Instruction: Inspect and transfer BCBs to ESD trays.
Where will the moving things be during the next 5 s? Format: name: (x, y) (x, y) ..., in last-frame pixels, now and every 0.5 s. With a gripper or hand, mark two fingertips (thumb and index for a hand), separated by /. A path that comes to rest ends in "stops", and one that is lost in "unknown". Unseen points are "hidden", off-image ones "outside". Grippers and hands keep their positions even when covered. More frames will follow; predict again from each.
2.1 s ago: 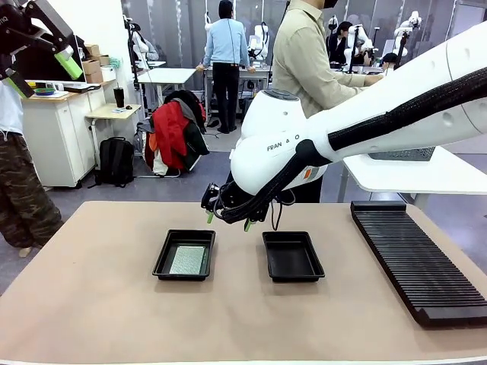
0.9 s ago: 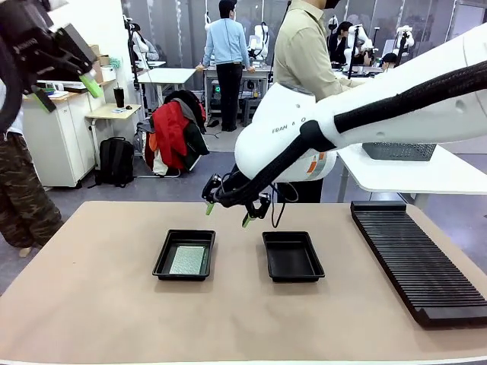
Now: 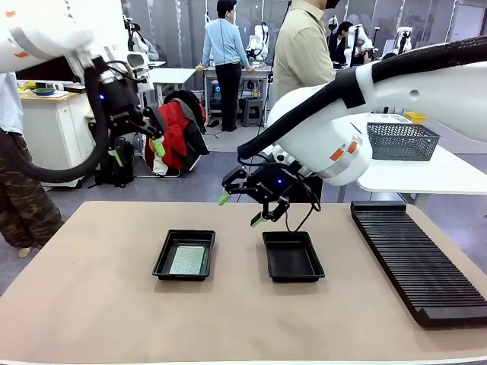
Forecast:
hand on the left: outside outside outside outside outside outside outside outside (310, 135)/(311, 141) (267, 160)/(265, 166) (247, 172)/(245, 178)
robot's left gripper: (160, 154)/(124, 162) (172, 175)/(138, 182) (179, 192)/(146, 196) (184, 208)/(151, 210) (190, 228)/(159, 230) (191, 240)/(160, 242) (185, 249)/(155, 250) (181, 252)/(153, 252) (179, 251)/(154, 252) (174, 253)/(157, 254) (168, 254)/(162, 254)
robot's right gripper: (250, 223)/(221, 202) (258, 222)/(233, 199) (264, 225)/(242, 200) stops

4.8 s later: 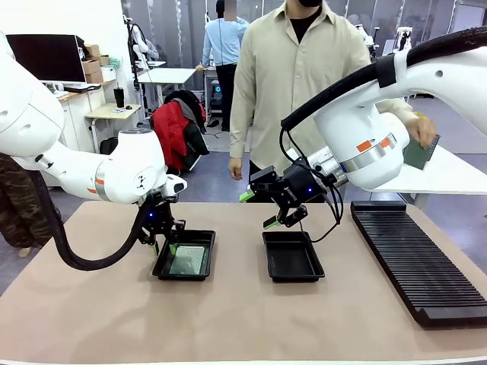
black plastic tray: (185, 255) (184, 255) (183, 255) (183, 254) (178, 253) (166, 251) (134, 250) (100, 252) (84, 255) stops
green circuit board: (188, 260) (187, 260) (186, 260) (187, 260) (182, 259) (171, 257) (140, 256) (107, 259) (92, 262) stops
green circuit board: (419, 149) (404, 214) (401, 225) stops
hand on the left: (240, 175)/(238, 180) (257, 169)/(254, 174) (256, 168)/(253, 174) (251, 172)/(248, 178) (243, 179)/(240, 184) (243, 186)/(240, 191) outside outside outside outside outside
hand on the right: (416, 140)/(424, 147) (404, 201)/(409, 205) (401, 213)/(407, 219) (401, 195)/(407, 201) (403, 166)/(406, 173) outside outside outside outside outside outside
robot's left gripper: (171, 253)/(160, 254) (166, 254)/(165, 254) (166, 253)/(165, 254) (166, 253)/(165, 254) (166, 251)/(165, 251) (157, 248)/(156, 248) (119, 246)/(118, 246) (79, 250)/(78, 250) (70, 254)/(69, 254) (71, 254)/(70, 254) (73, 250)/(61, 253)

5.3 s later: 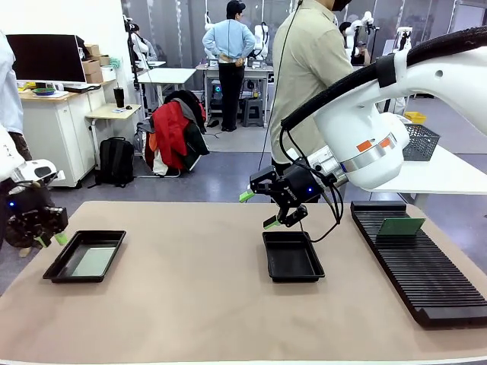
hand on the left: outside outside outside outside outside outside outside (371, 95)/(374, 100) (375, 87)/(380, 90) (379, 80)/(384, 84) (378, 78)/(384, 81)
hand on the right: outside (407, 102)/(412, 107) outside outside outside outside outside (375, 92)/(391, 81) (374, 84)/(383, 85) (370, 78)/(377, 80) (369, 78)/(376, 79)
robot's left gripper: (67, 242)/(44, 245) (47, 226)/(17, 226) (36, 207)/outside stops
robot's right gripper: (263, 224)/(241, 199) (263, 224)/(241, 199) (263, 224)/(241, 199) (263, 224)/(241, 199) (263, 224)/(241, 199) (263, 224)/(241, 199) (276, 222)/(252, 200) (351, 206)/(327, 196) (437, 162)/(431, 170) (482, 132)/outside outside

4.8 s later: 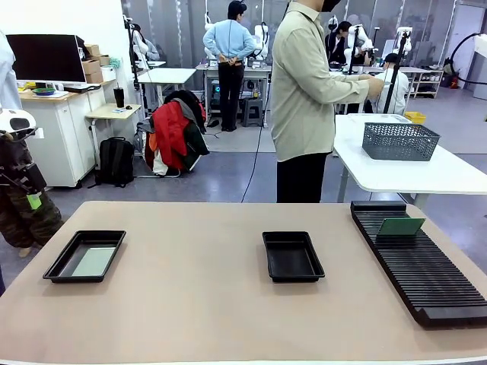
hand on the left: (379, 79)/(384, 82) (377, 77)/(383, 80) (376, 77)/(381, 80) (375, 77)/(380, 80) (376, 78)/(381, 81) (377, 82)/(382, 89) (378, 84)/(383, 91) (379, 85)/(384, 89) (379, 85)/(385, 87) (376, 83)/(381, 89) (372, 82)/(377, 91)
hand on the right: (369, 78)/(376, 79) outside outside outside (367, 78)/(374, 79) (368, 79)/(375, 80) outside outside outside outside (359, 85)/(365, 84)
robot's right gripper: outside outside outside (464, 135)/outside (438, 156)/(457, 181) (420, 174)/(436, 198) (406, 191)/(421, 213) (401, 202)/(415, 222) (397, 210)/(411, 230) (398, 211)/(410, 231) (398, 215)/(408, 233)

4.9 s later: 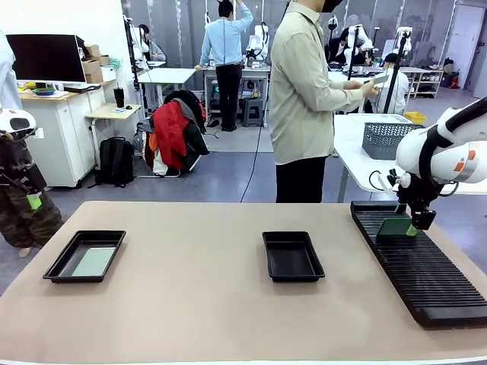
green circuit board: (401, 227) (401, 227) (401, 227) (400, 227) (401, 227) (401, 227) (424, 198) (446, 168) (466, 141) (469, 135) (469, 135)
hand on the left: (374, 81)/(378, 90) (365, 84)/(374, 94) (347, 110)/(352, 119) (310, 174)/(307, 183) (299, 179)/(296, 185) (304, 176)/(301, 181) (305, 177)/(303, 182) (307, 178)/(304, 184) (312, 179)/(309, 185) (322, 184)/(318, 191) (328, 189)/(323, 195)
hand on the right: (358, 85)/(364, 85) (362, 84)/(369, 81) (368, 96)/(376, 93) (368, 122)/(377, 122) outside outside outside outside outside outside outside
robot's right gripper: (399, 214)/(409, 233) (397, 218)/(405, 233) (398, 221)/(404, 231) (399, 224)/(402, 229) (401, 226)/(401, 226) (401, 225)/(401, 225) (412, 211)/(413, 212) (447, 171)/(448, 172) (471, 137)/(472, 137) (474, 133)/(474, 133) (473, 133)/(474, 133)

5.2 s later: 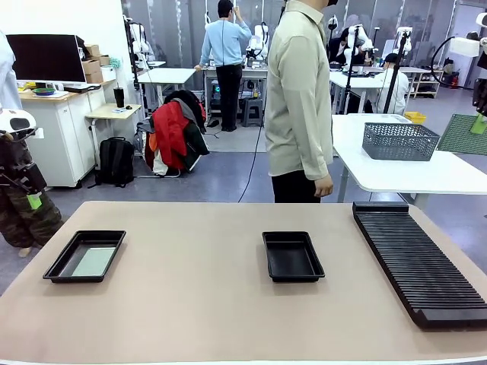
green circuit board: (469, 135) (439, 135) (389, 142) (343, 170) (317, 197) (296, 222) (288, 238) (285, 246) (283, 249) (286, 252) (289, 255)
hand on the left: (332, 189)/(326, 195) (327, 192)/(320, 201) (326, 192)/(319, 202) (321, 193)/(317, 202) outside (326, 182)/(318, 191) (332, 170)/(316, 192) (333, 165)/(318, 186) (323, 164)/(311, 182) (319, 164)/(305, 178) (317, 162)/(301, 177)
robot's right gripper: (473, 133)/(474, 133) (444, 133)/(445, 134) (385, 137)/(385, 136) (342, 165)/(342, 165) (317, 194)/(316, 194) (297, 218)/(297, 218) (289, 234)/(288, 234) (286, 244)/(285, 243) (284, 245)/(283, 245) (285, 246)/(283, 244) (299, 250)/(286, 242)

